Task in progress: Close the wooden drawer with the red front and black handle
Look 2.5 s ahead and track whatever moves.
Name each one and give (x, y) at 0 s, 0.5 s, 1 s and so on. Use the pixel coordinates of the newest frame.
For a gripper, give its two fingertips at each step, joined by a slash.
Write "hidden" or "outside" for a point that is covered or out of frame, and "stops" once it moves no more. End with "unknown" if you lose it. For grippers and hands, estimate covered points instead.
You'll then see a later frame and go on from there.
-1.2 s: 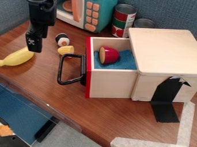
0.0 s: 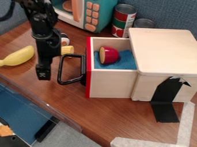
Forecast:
wooden drawer with red front and black handle: (106, 68) (112, 68) (118, 69) (128, 69) (138, 70) (149, 70)
red toy fruit half: (109, 55) (113, 55) (118, 56) hidden hidden hidden
black robot gripper: (44, 79)/(48, 64) (55, 80)/(58, 64) (62, 83)/(64, 66) (73, 84)/(74, 67) (84, 85)/(85, 68) (95, 86)/(95, 70)

